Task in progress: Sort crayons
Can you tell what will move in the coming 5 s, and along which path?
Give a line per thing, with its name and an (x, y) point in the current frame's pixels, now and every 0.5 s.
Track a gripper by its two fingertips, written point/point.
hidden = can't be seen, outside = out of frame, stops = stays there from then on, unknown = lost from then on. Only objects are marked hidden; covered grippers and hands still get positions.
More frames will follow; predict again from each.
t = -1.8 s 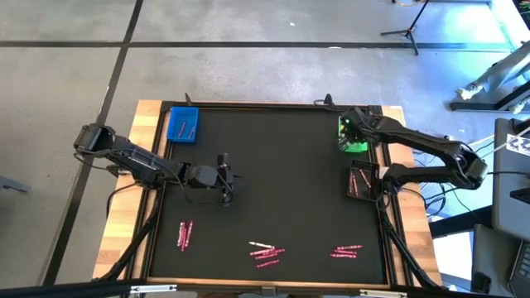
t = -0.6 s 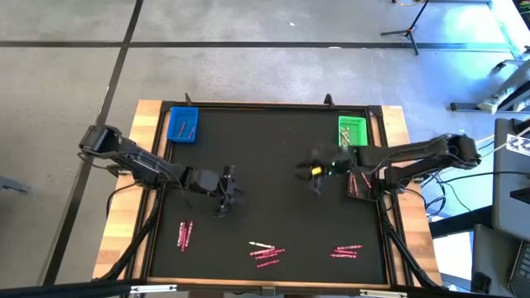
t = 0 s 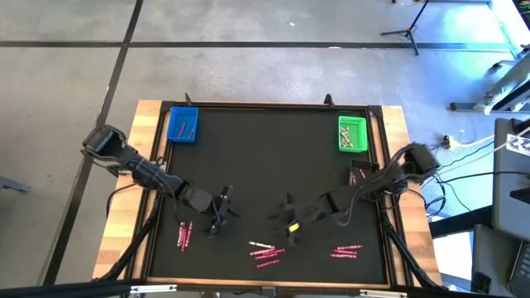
white crayon: (262, 245) (262, 245) (262, 245) (262, 241) (266, 236) (278, 218) (298, 189) (327, 148) (345, 136) hidden (346, 139)
left gripper: (240, 215)/(237, 222) (227, 235)/(223, 242) (224, 238)/(219, 246) (225, 236)/(220, 244) (228, 230)/(225, 239) (231, 225)/(229, 234) (234, 221)/(232, 230) (234, 219)/(234, 228) stops
right gripper: (270, 229)/(267, 218) (258, 248)/(257, 237) (260, 248)/(259, 238) (260, 243)/(260, 240) (263, 237)/(262, 234) (275, 219)/(274, 215) (294, 190)/(295, 187) (325, 148)/(328, 146) (343, 137)/(347, 134) (336, 142)/(344, 134) (299, 189)/(301, 179)

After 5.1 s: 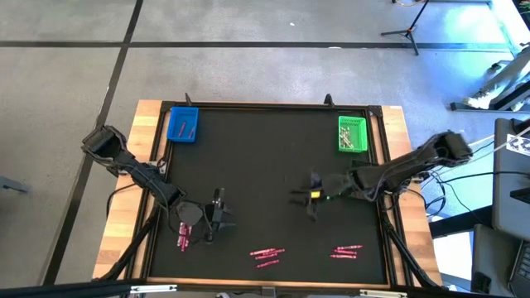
light pink crayon: (263, 252) (263, 252) (263, 252) (263, 252) (263, 252) (263, 251) (262, 248) (261, 245) (268, 236) (282, 221) (306, 201)
right gripper: (289, 202)/(290, 191) (279, 231)/(280, 220) (275, 247)/(274, 237) (271, 254)/(270, 244) (264, 250)/(263, 240) (264, 254)/(262, 246) (267, 249)/(267, 245) (267, 246)/(266, 242) (274, 238)/(274, 234) (287, 223)/(287, 219) (308, 204)/(310, 201)

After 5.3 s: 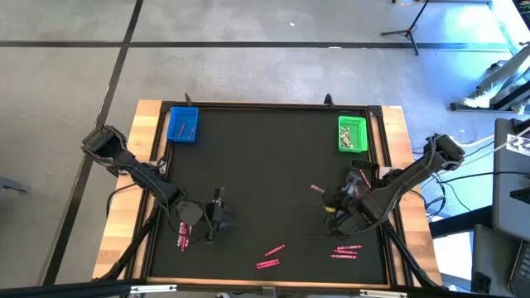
light pink crayon: (320, 190) (350, 180) (353, 181) (355, 181) stops
left gripper: (237, 214)/(237, 224) (237, 214)/(237, 223) (237, 214)/(237, 223) (237, 214)/(237, 223) (236, 214)/(236, 223) (229, 215)/(228, 224) (204, 224)/(198, 229) (194, 229)/(186, 231) (193, 231)/(186, 231) stops
right gripper: (322, 194)/(325, 190) (348, 180)/(351, 177) (348, 178)/(354, 174) (348, 177)/(356, 172) (333, 183)/(341, 176) (307, 195)/(312, 186) (293, 198)/(295, 188) (287, 199)/(289, 189) stops

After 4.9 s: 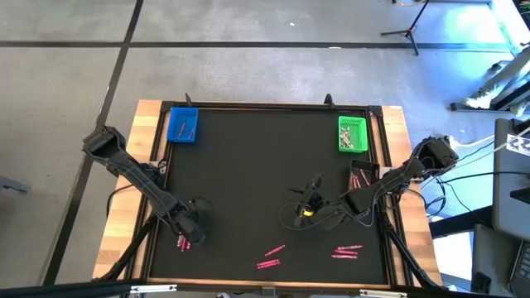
pink crayon: (190, 236) hidden hidden hidden hidden (222, 225) (232, 215) (235, 212) (243, 213) (267, 209) (306, 193)
light pink crayon: (350, 248) hidden hidden (339, 195) (339, 195) (339, 195) (339, 195) (339, 195) (339, 195) (339, 195) hidden
pale pink crayon: (181, 234) (176, 233) (171, 231) stops
magenta crayon: (184, 239) (183, 237) (183, 235) (184, 235) (185, 240) (187, 248) (194, 259) (198, 265) stops
magenta crayon: (185, 232) (181, 232) (178, 232) (176, 233) (178, 235) (183, 240) (190, 250) (197, 258) stops
left gripper: (191, 234)/(188, 234) (190, 234)/(187, 235) (189, 233)/(187, 235) (194, 234)/(191, 236) (211, 231)/(210, 234) (228, 224)/(228, 227) (238, 213)/(238, 216) (240, 210)/(240, 213) (239, 211)/(238, 216) (232, 214)/(230, 225) (228, 216)/(226, 227)
right gripper: (287, 199)/(289, 189) (287, 199)/(289, 189) (287, 199)/(289, 189) (287, 199)/(289, 189) (285, 202)/(286, 191) (277, 206)/(278, 194) (259, 213)/(260, 200) (243, 217)/(244, 208) (244, 215)/(245, 211) (261, 209)/(262, 205) (301, 192)/(304, 189)

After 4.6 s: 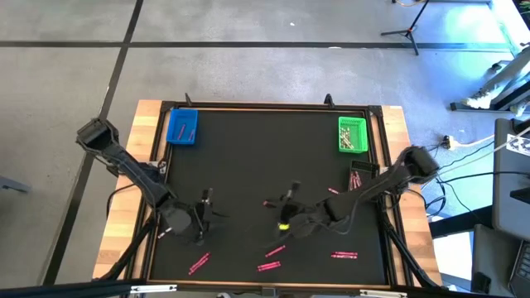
pink crayon: (274, 206) (314, 190) (339, 180) hidden hidden hidden (354, 185) stops
right gripper: (267, 206)/(269, 202) (309, 189)/(312, 185) (341, 180)/(344, 177) (350, 183)/(354, 179) (346, 187)/(352, 181) (336, 193)/(341, 185) (335, 196)/(340, 188) stops

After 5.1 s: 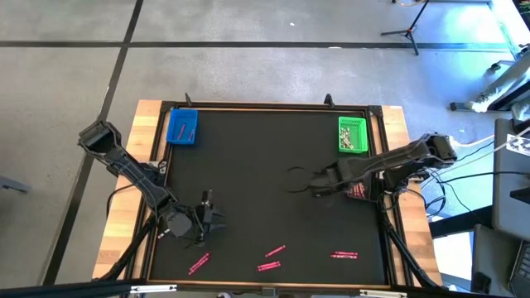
magenta crayon: (275, 251) (275, 251) (275, 251) (275, 251) (275, 251) (275, 250) (276, 248) (277, 246) (273, 239) (262, 224) (256, 214)
left gripper: (225, 216)/(225, 226) (225, 216)/(225, 226) (225, 216)/(225, 226) (225, 216)/(225, 226) (225, 216)/(225, 226) (225, 216)/(225, 226) (226, 216)/(225, 226) (227, 215)/(225, 227) (229, 214)/(227, 225) (233, 209)/(231, 222) (235, 207)/(234, 220)
right gripper: (335, 187)/(338, 184) (350, 180)/(354, 176) (352, 183)/(359, 178) (326, 195)/(331, 188) (300, 207)/(303, 197) (283, 218)/(285, 208) (280, 229)/(281, 222) (277, 241)/(277, 236) (272, 241)/(271, 238) (264, 226)/(264, 222) (259, 217)/(259, 213)

